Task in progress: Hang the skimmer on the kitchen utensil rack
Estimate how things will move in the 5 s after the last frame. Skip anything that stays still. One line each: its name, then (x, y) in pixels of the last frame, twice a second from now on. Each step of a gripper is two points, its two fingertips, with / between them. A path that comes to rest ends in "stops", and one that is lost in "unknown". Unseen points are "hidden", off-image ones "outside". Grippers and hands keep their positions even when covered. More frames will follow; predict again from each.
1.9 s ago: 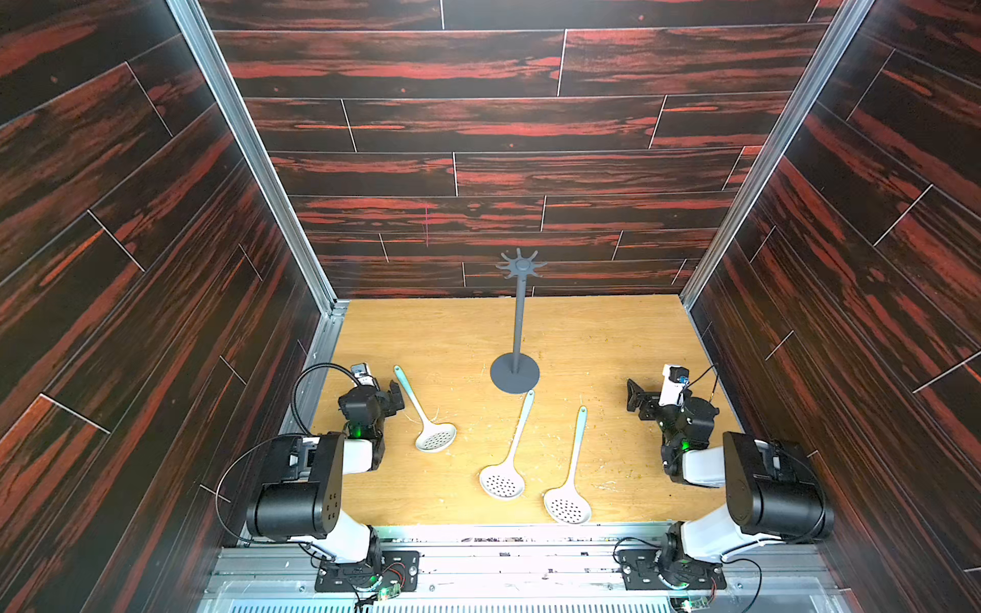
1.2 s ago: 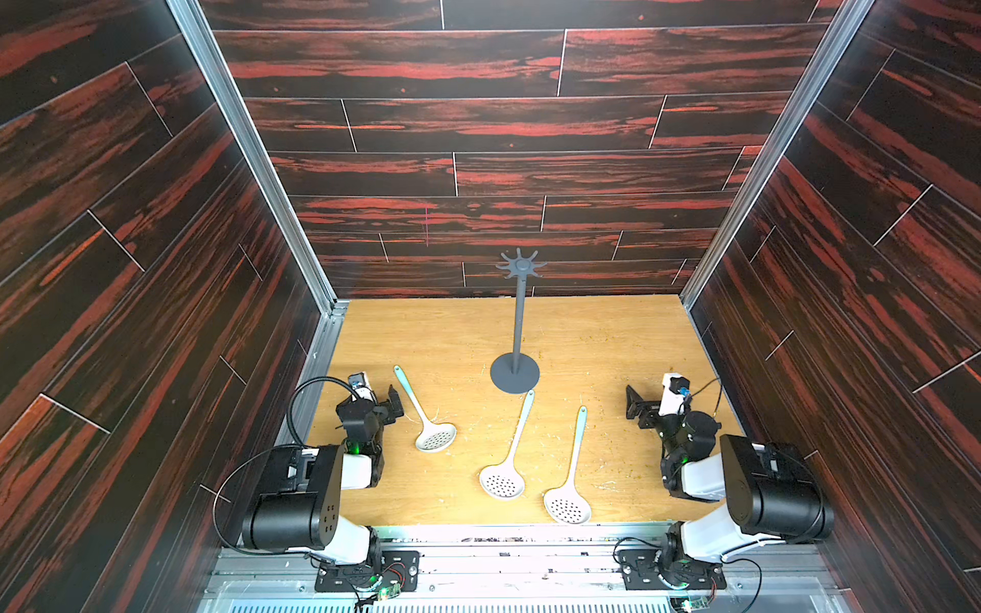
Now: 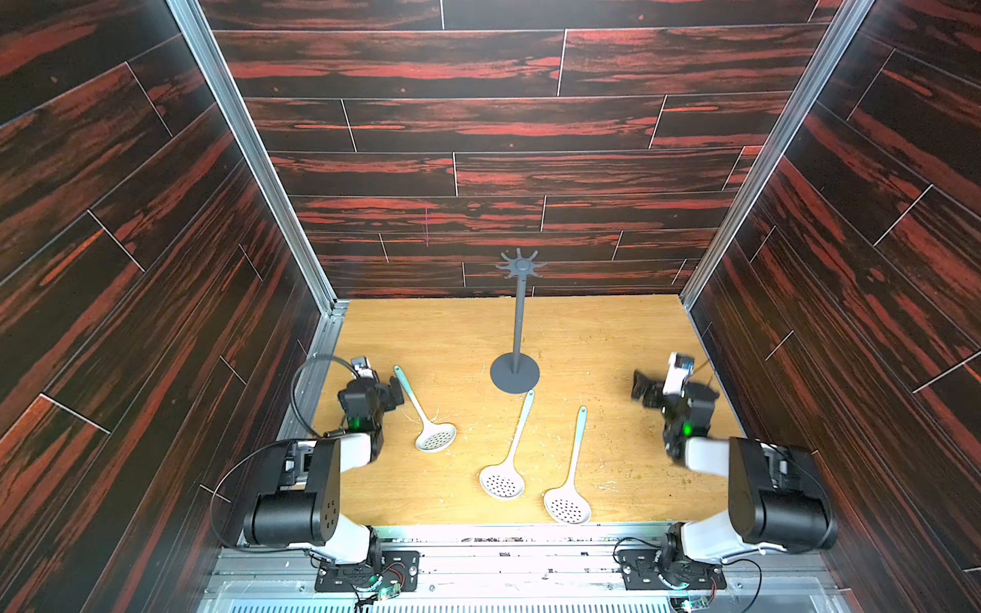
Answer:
white skimmer with teal handle: (570, 477) (570, 477) (570, 477) (570, 476) (569, 475) (569, 474) (584, 412) (566, 389) (553, 387) (543, 375) (536, 371)
robot's left gripper: (356, 387)/(392, 378) (318, 368)/(354, 343) (353, 408)/(386, 383) (360, 413)/(393, 389) (364, 415)/(396, 390) (366, 415)/(397, 391) (369, 416)/(400, 392) (372, 414)/(403, 391) stops
robot's right gripper: (636, 371)/(671, 376) (598, 334)/(634, 334) (559, 408)/(587, 410) (560, 444)/(586, 448) (564, 455)/(583, 460) (567, 454)/(571, 454) (593, 388)/(596, 389) (563, 360)/(564, 359) (545, 359)/(545, 358) (534, 347)/(534, 345) (528, 346)/(528, 345)

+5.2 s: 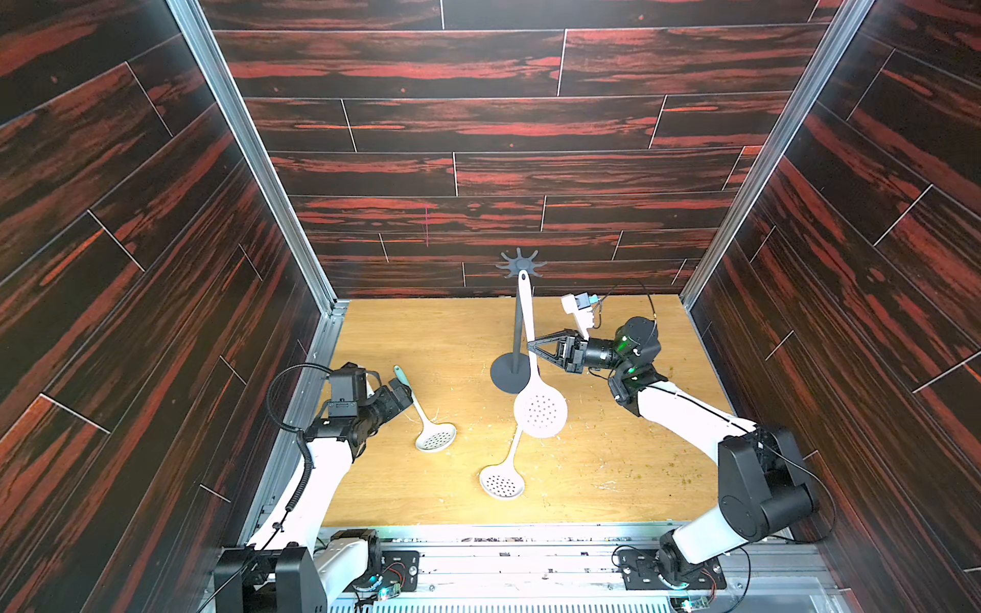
white skimmer with teal handle: (535, 371) (535, 372) (532, 374) (528, 361) (523, 353) (517, 342) stops
robot's left gripper: (380, 412)/(409, 390) (380, 411)/(410, 389) (381, 411)/(410, 389) (381, 411)/(411, 389) (381, 411)/(410, 390) (380, 407)/(410, 387) (415, 350)/(449, 342) (466, 298)/(490, 304) (503, 300)/(519, 309) (502, 314)/(516, 322) (505, 323)/(518, 332)
robot's right gripper: (528, 345)/(528, 344) (528, 347)/(528, 346) (527, 349)/(526, 348) (524, 338)/(523, 337) (520, 331)/(519, 330) (529, 350)/(526, 350) (545, 369)/(557, 365) (549, 391)/(566, 389) (548, 384)/(566, 382) stops

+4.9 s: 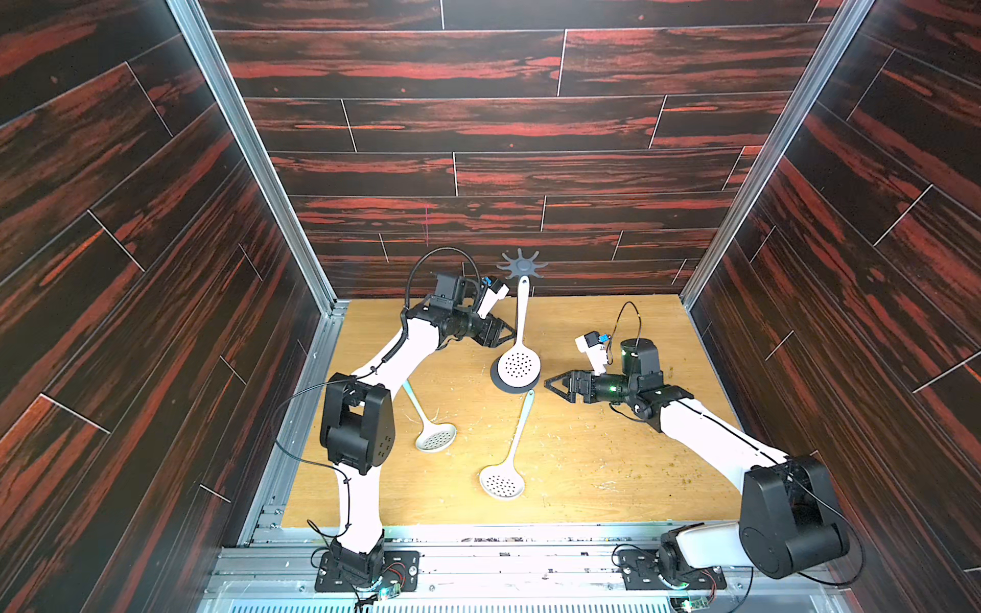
white skimmer with teal handle: (520, 342) (523, 330) (525, 326) (527, 331) (531, 330) (532, 325) (530, 328) (520, 337) stops
robot's left gripper: (504, 325)/(517, 334) (519, 309)/(532, 319) (523, 313)/(527, 317) (514, 318)/(520, 321) (512, 315)/(520, 317) (512, 314)/(519, 314) (509, 317)/(517, 318) (499, 324)/(508, 325) (501, 321)/(510, 322) (498, 320)/(507, 321) (494, 318)/(503, 319)
robot's right gripper: (545, 383)/(562, 382) (545, 383)/(562, 383) (545, 384)/(562, 383) (546, 391)/(563, 390) (549, 397)/(565, 395) (549, 402)/(566, 400) (550, 408)/(566, 408) (547, 417)/(563, 420) (543, 419)/(558, 422) (541, 420)/(556, 423) (528, 431)/(544, 436)

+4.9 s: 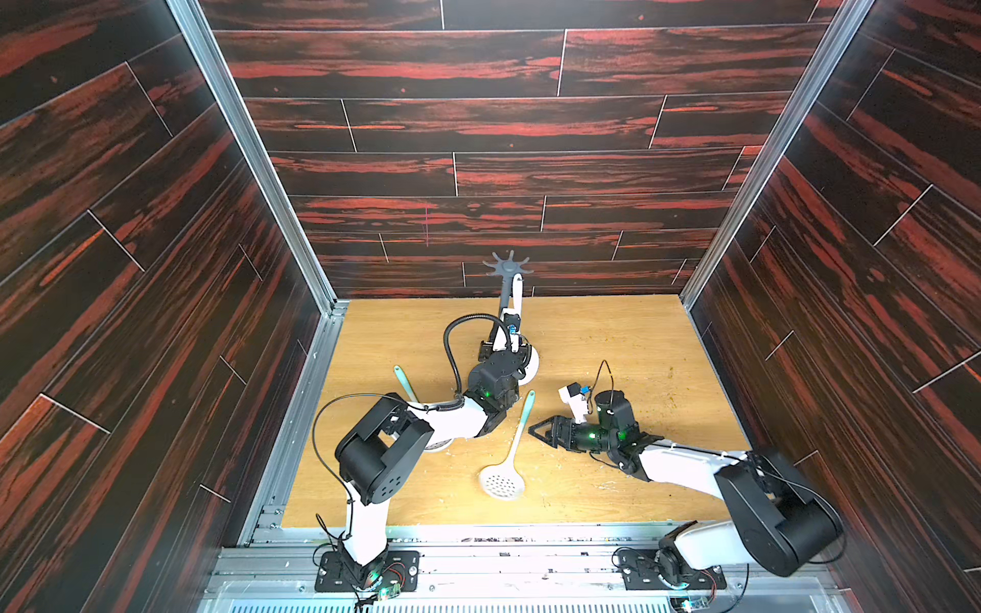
white skimmer with teal handle: (520, 337) (506, 326) (505, 328) (509, 329) (499, 336) stops
white skimmer with teal handle: (507, 455) (503, 451) (509, 457) (506, 455) (506, 454) (505, 454) (513, 459) (529, 428) (530, 390) (515, 387) (506, 383)
robot's left gripper: (496, 319)/(504, 319) (487, 319)/(494, 318) (482, 323)/(490, 321) (464, 344)/(490, 346) (436, 368)/(470, 370) (395, 388)/(436, 383) (361, 411)/(406, 398) (355, 419)/(397, 403) (375, 415)/(412, 398) (383, 415)/(419, 398) (384, 414)/(420, 397)
robot's right gripper: (529, 430)/(545, 435) (527, 428)/(542, 432) (520, 427)/(537, 432) (515, 428)/(532, 436) (506, 426)/(521, 434) (503, 424)/(513, 431) (508, 432)/(509, 433) (541, 408)/(542, 409) (529, 350)/(530, 349) (503, 355)/(504, 354) (495, 352)/(495, 351)

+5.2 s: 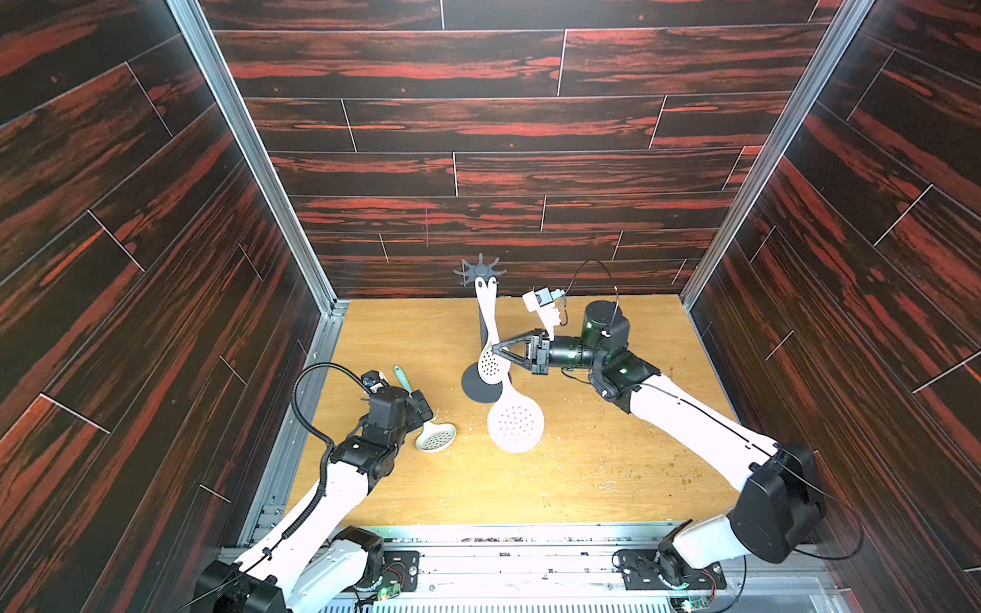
white skimmer with teal handle: (504, 382) (500, 379) (500, 382) (497, 375) (494, 369) (487, 354) (487, 354) (489, 355) (490, 355) (488, 352) (489, 344)
robot's left gripper: (385, 413)/(421, 396) (387, 413)/(422, 396) (387, 413)/(423, 396) (388, 413)/(424, 396) (391, 414)/(426, 398) (394, 399)/(430, 383) (436, 332)/(463, 326) (461, 320)/(483, 325) (469, 330)/(488, 340) (481, 323)/(492, 329) (485, 321)/(491, 324)
robot's right gripper: (493, 348)/(493, 348) (489, 345)/(489, 344) (490, 349)/(490, 349) (488, 344)/(488, 344) (486, 339)/(487, 339) (496, 361)/(506, 362) (531, 373)/(544, 374) stops

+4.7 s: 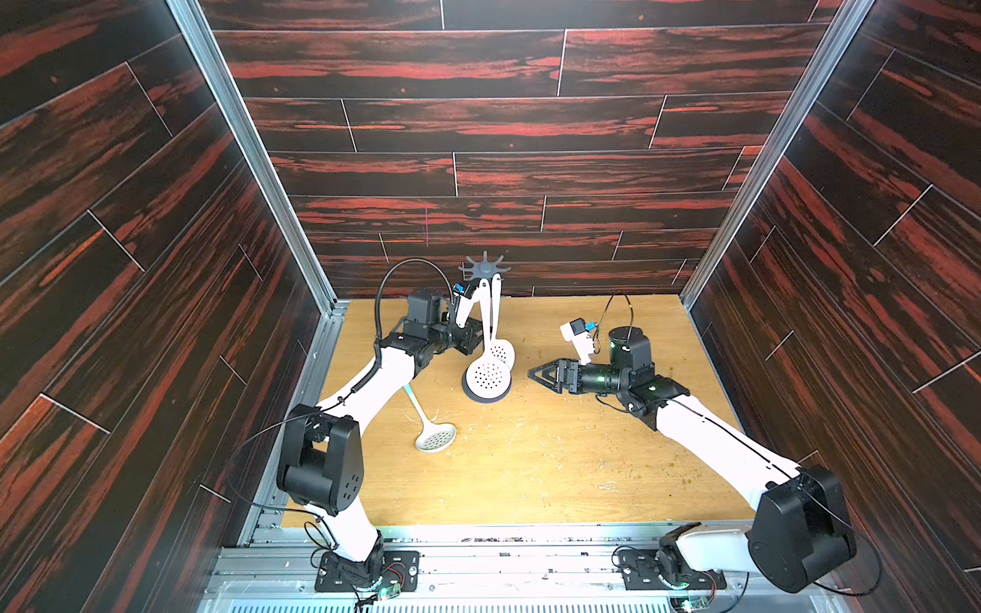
white skimmer with teal handle: (498, 333) (500, 322) (527, 326) stops
white skimmer with teal handle: (487, 351) (491, 339) (521, 348) (529, 337) stops
dark grey utensil rack: (486, 334) (487, 329) (512, 336) stops
robot's left gripper: (485, 326)/(491, 329) (487, 319)/(494, 322) (513, 326)/(520, 329) (512, 320)/(519, 322) (508, 333)/(520, 337) (509, 333)/(516, 334) (506, 332)/(513, 333) (489, 329)/(523, 333) (462, 334)/(501, 336) (427, 356)/(467, 356) (373, 414)/(413, 398)
robot's right gripper: (529, 373)/(542, 374) (532, 373)/(547, 374) (561, 384)/(579, 387) (571, 388)/(590, 390) (571, 389)/(591, 392) (572, 391)/(592, 393) (573, 393)/(592, 395) stops

